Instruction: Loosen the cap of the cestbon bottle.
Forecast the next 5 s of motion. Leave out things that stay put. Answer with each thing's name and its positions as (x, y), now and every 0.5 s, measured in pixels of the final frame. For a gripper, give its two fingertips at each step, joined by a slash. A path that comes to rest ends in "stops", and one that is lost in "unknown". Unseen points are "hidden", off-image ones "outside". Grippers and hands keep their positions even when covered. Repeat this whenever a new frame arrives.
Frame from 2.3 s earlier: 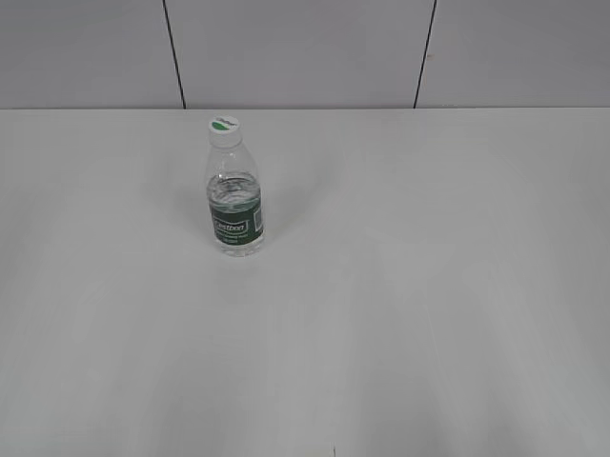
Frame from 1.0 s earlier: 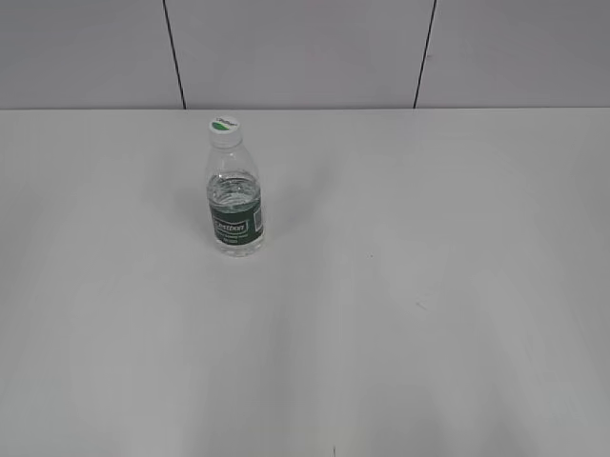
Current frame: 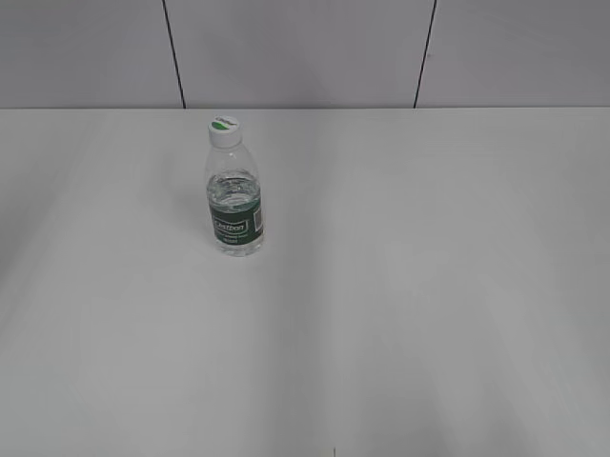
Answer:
robot's left gripper: outside outside outside (36, 43)/(73, 53) (97, 134)/(125, 149) (161, 185)/(171, 198) (210, 229)/(217, 245) (209, 212)/(217, 227) (200, 198)/(222, 229) (208, 196)/(233, 225) (208, 203)/(235, 226)

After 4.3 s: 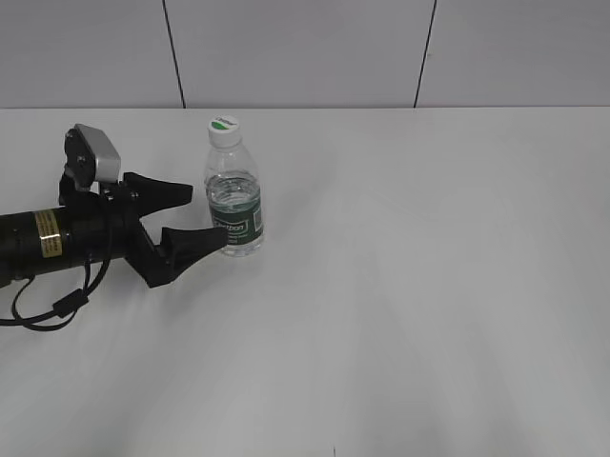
clear water bottle with green label: (234, 194) (234, 194) (234, 194) (234, 194) (234, 194) (232, 193) (239, 201) (273, 235) (302, 246) (309, 242) (311, 245)
white bottle cap with green logo: (225, 131) (225, 131) (225, 131) (225, 131) (225, 131) (223, 130) (230, 137) (268, 171) (300, 182) (307, 179) (310, 182)
robot's left gripper: (201, 198)/(224, 229) (204, 199)/(232, 222) (213, 219)/(240, 239) (223, 205)/(249, 226) (247, 189)/(275, 211) (251, 195)/(270, 210) (261, 203)/(278, 221) (293, 235)/(305, 260) (332, 243)/(345, 269) (331, 249)/(345, 276) (332, 249)/(345, 276)

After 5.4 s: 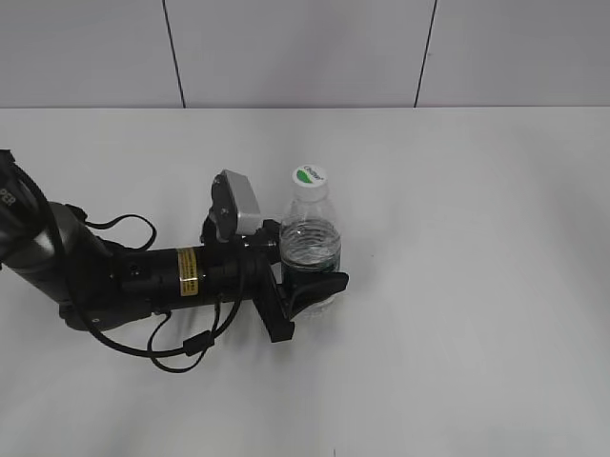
robot's right gripper: outside (563, 57)/outside (493, 93)/(543, 87) (352, 137)/(403, 120) (318, 151)/(373, 138) (292, 167)/(346, 154) (290, 182)/(342, 163) (290, 182)/(341, 163) (288, 193)/(337, 176) (300, 188)/(325, 178) (303, 192)/(317, 175)

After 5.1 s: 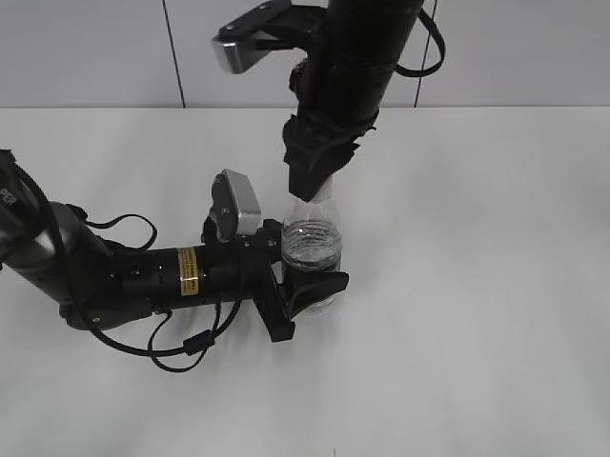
robot's right gripper: (304, 194)/(314, 174) (311, 196)/(304, 172) (324, 193)/(307, 170) (319, 197)/(304, 173) (297, 189)/(307, 139) (288, 118)/(337, 86) (292, 145)/(349, 121) (285, 192)/(337, 167) (294, 192)/(331, 172) (302, 189)/(324, 174) (312, 194)/(314, 170)

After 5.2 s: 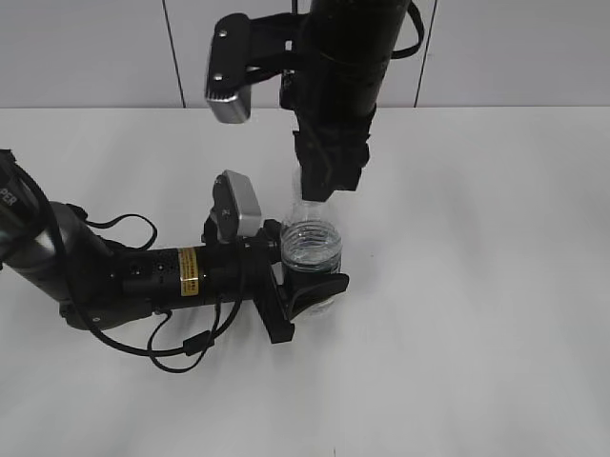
robot's right gripper: (316, 194)/(310, 169) (325, 191)/(309, 167) (323, 201)/(310, 158) (295, 166)/(321, 121) (291, 111)/(348, 86) (279, 155)/(334, 132) (283, 191)/(335, 167) (298, 185)/(322, 172) (302, 190)/(314, 169) (312, 191)/(303, 166) (317, 189)/(300, 166)

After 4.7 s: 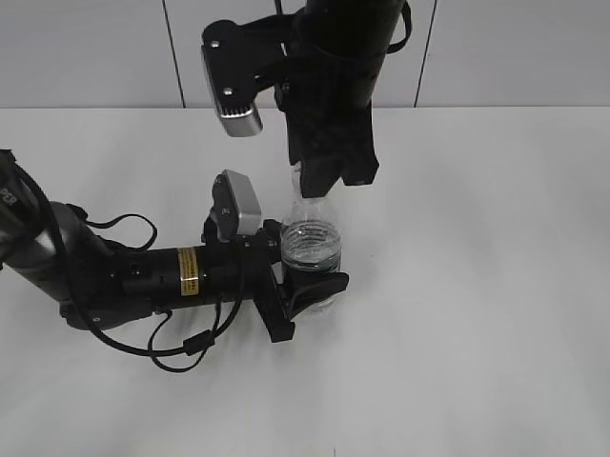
white bottle cap with green logo: (310, 177) (311, 173) (311, 152) (344, 81) hidden (603, 29) (586, 159) (534, 219) (526, 231) (520, 239) (520, 239)
robot's right gripper: (314, 190)/(301, 167) (319, 188)/(301, 165) (324, 168)/(303, 145) (322, 93)/(323, 62) (452, 4)/outside (604, 39)/outside (565, 167)/(590, 159) (514, 222)/(535, 218) (505, 238)/(526, 233) (500, 240)/(535, 232) (501, 245)/(536, 236)

